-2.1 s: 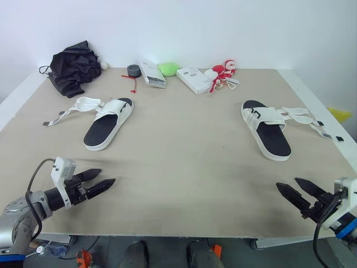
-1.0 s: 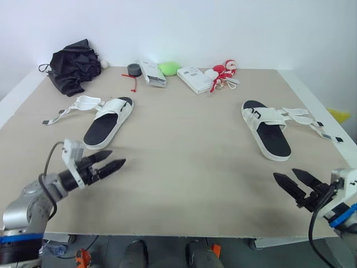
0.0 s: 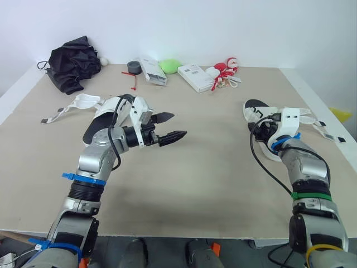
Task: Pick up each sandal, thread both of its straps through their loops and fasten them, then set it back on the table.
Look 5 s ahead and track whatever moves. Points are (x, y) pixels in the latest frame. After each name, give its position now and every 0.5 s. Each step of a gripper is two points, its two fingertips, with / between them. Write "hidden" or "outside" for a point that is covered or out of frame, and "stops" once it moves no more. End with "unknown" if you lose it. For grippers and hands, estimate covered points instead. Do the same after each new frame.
white sandal with black footbed: (270, 127) (272, 127) (271, 127) (239, 135) (193, 151) (187, 157) (187, 158) stops
left gripper: (175, 115)/(187, 132) (174, 109)/(187, 126) (166, 109)/(180, 124) (150, 115)/(161, 132) (142, 127)/(148, 143) (149, 148)/(151, 156) (160, 161)/(160, 164) stops
right gripper: (249, 124)/(260, 118) (250, 121)/(259, 116) (249, 120)/(256, 115) (226, 137)/(233, 130) (190, 165)/(197, 156) (183, 173)/(190, 163) (182, 176)/(189, 165) (182, 176)/(189, 165) (189, 178)/(192, 164) (202, 164)/(203, 150) (198, 135)/(204, 132)

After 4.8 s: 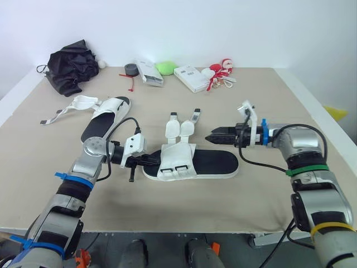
right gripper: (205, 138)/(211, 132) (189, 130)/(193, 131) (173, 127)/(180, 129) (173, 105)/(178, 111) (180, 105)/(182, 109) (174, 110)/(177, 112) (172, 137)/(175, 135) (175, 157)/(176, 151) (189, 153)/(190, 155) (207, 144)/(206, 157) (207, 163)/(206, 169)

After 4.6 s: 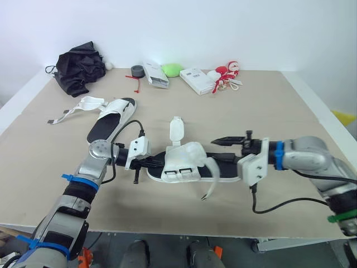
white sandal with black footbed: (192, 162) (193, 164) (194, 166) (195, 167) stops
right gripper: (211, 142)/(210, 157) (205, 169)/(205, 172) (200, 195)/(201, 186) (193, 201)/(195, 188) (185, 178)/(187, 172) (176, 155)/(178, 156) (183, 149)/(186, 151) (186, 152)/(189, 154) (183, 156)/(186, 157) (182, 159)/(185, 161) (190, 166)/(192, 168)

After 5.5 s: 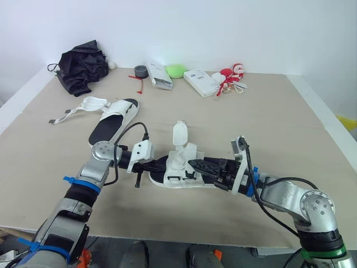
right gripper: (187, 161)/(190, 163) (184, 165)/(186, 167) (188, 170)/(190, 171) (188, 166)/(190, 168) (188, 163)/(190, 164) (187, 164)/(189, 166) (186, 168)/(188, 169) (185, 168)/(187, 170) (185, 170)/(188, 171) (183, 173)/(185, 174) (179, 177)/(182, 178)

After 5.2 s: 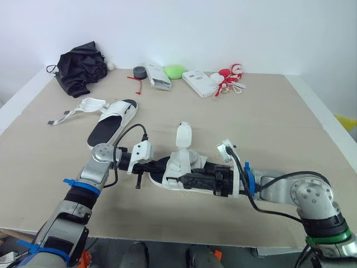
right gripper: (178, 179)/(181, 180) (173, 166)/(178, 167) (177, 170)/(180, 171) (179, 181)/(183, 180) (184, 192)/(190, 186) (189, 202)/(196, 191) (188, 204)/(193, 196) (183, 200)/(185, 197) (182, 193)/(185, 191) (178, 181)/(180, 180) (178, 149)/(181, 150)

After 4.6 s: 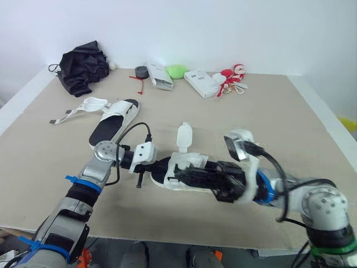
right gripper: (174, 175)/(177, 174) (180, 143)/(182, 145) (185, 145)/(187, 147) (188, 131)/(191, 134) (188, 137)/(192, 139) (171, 122)/(176, 125) (170, 113)/(172, 114) (172, 110)/(175, 112) (171, 130)/(173, 134) (171, 158)/(174, 166) (195, 158)/(196, 174)

